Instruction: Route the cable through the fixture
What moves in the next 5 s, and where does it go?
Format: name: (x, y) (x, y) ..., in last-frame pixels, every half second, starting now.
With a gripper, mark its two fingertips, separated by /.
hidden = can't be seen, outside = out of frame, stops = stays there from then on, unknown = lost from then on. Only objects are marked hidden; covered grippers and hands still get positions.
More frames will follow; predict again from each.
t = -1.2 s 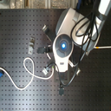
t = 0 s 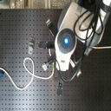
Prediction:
white cable: (53, 65) (54, 66) (54, 66) (55, 66) (56, 68) (55, 67) (55, 66) (54, 66) (54, 65) stops
robot's right gripper: (63, 50)/(63, 49) (65, 55)/(65, 54) (65, 55)/(65, 54) (65, 56)/(66, 55) (68, 62)/(69, 61) (68, 57)/(69, 56) (66, 54)/(66, 53) (65, 52)/(66, 51) (63, 50)/(63, 49) (59, 52)/(59, 51) (63, 53)/(63, 52)

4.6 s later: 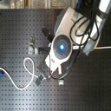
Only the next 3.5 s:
robot's right gripper: (60, 53)/(60, 52) (63, 52)/(64, 52) (62, 49)/(63, 48) (63, 51)/(64, 51) (62, 49)/(63, 49) (62, 49)/(62, 49) (63, 48)/(64, 48) (59, 47)/(60, 46)

